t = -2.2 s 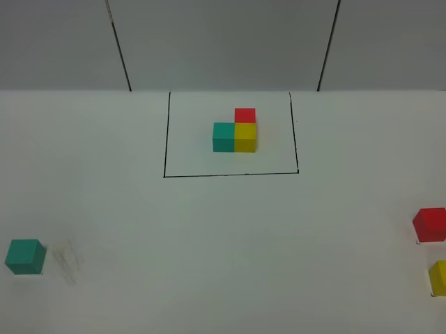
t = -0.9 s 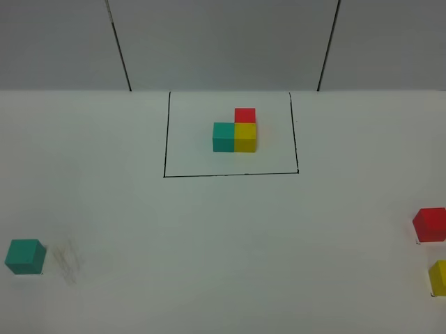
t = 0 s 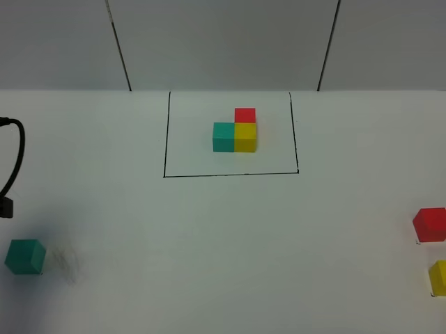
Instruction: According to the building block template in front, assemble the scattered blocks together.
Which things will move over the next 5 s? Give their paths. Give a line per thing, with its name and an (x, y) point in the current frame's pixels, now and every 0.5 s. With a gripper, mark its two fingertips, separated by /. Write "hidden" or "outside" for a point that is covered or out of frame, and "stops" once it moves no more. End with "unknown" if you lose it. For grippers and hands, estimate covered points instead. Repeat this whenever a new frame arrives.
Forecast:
teal cube: (26, 257) (26, 257) (26, 257) (27, 256) (57, 238) (88, 220) (118, 202) (179, 220) (209, 232) (213, 238) (213, 238)
left gripper: outside (0, 255)/(26, 244) (0, 261)/(43, 251) (2, 265)/(50, 253) (40, 254)/(73, 234) (79, 243)/(96, 214) (118, 232)/(118, 194) (175, 250)/(179, 211) (203, 262)/(209, 222) (206, 269)/(212, 228) (212, 260)/(212, 213)

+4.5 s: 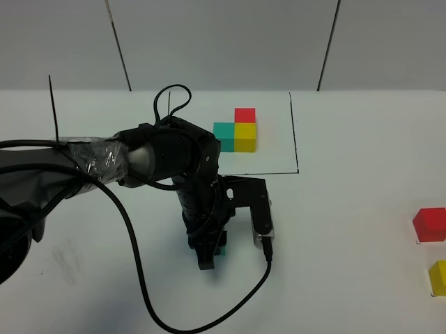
left gripper: (206, 269)/(212, 228) (212, 260)/(212, 212) (197, 223)/(204, 186) (166, 173)/(190, 161) outside outside outside outside outside outside outside

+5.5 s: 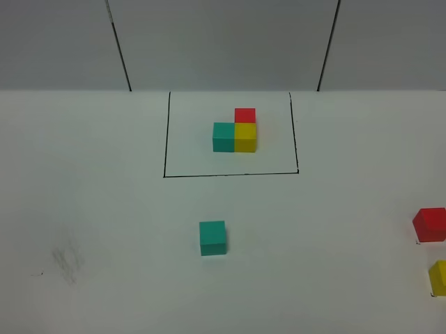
yellow cube: (445, 278) (445, 278) (445, 278) (445, 278) (445, 278) (445, 278) (445, 278) (445, 278) (445, 278) (445, 264) (414, 231)
right gripper: outside outside outside outside outside (426, 270)/(445, 277) (415, 272)/(445, 279) (411, 275)/(445, 282) (420, 286)/(445, 289) (434, 273)/(445, 269) (412, 232)/(416, 247)

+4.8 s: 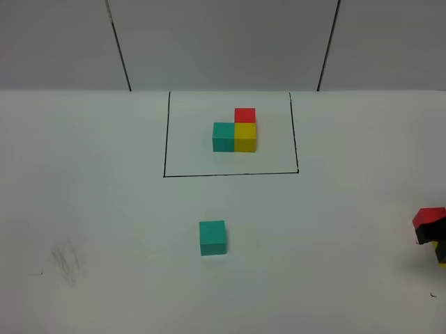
yellow cube: (445, 251) (379, 212) (300, 215) (254, 226) (243, 229) stops
right gripper: (441, 260)/(445, 252) (378, 205)/(383, 242) (301, 205)/(309, 243) (256, 215)/(267, 252) (246, 217)/(256, 254) (247, 218)/(257, 255) (245, 219)/(255, 256) (244, 220)/(253, 258) (244, 221)/(252, 259) (243, 209)/(246, 258) (267, 196)/(285, 210)

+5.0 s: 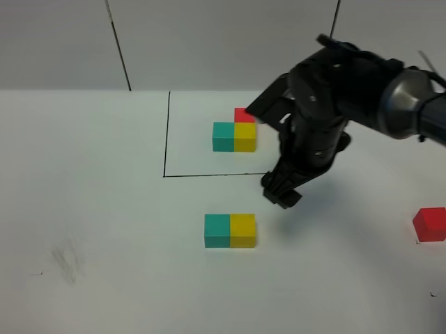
red cube: (432, 225) (432, 225) (432, 225) (432, 225) (432, 225) (432, 225) (423, 213) (385, 179) (325, 166) (289, 171) (268, 184)
right gripper: (270, 195)/(289, 205) (314, 205)/(340, 212) (359, 215)/(392, 219) (404, 224)/(444, 226) (410, 228)/(445, 228) (415, 230)/(445, 229) (412, 218)/(438, 215) (372, 184)/(401, 180) (312, 170)/(342, 167) (275, 175)/(305, 173) (252, 188)/(282, 187)

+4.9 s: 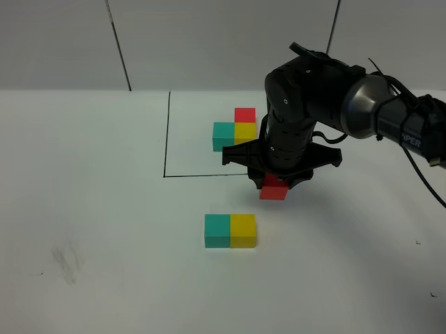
red cube: (275, 184) (247, 185) (248, 188) (244, 190) (243, 193) (241, 198) (245, 202) (244, 205) (241, 209) (240, 212) (237, 211)
right gripper: (259, 188)/(289, 187) (232, 189)/(262, 187) (233, 193)/(263, 192) (229, 196)/(259, 194) (228, 198)/(258, 196) (226, 203)/(256, 201) (230, 208)/(260, 205) (230, 210)/(260, 208) (226, 215)/(256, 213) (224, 219)/(255, 217) (222, 219)/(252, 217)

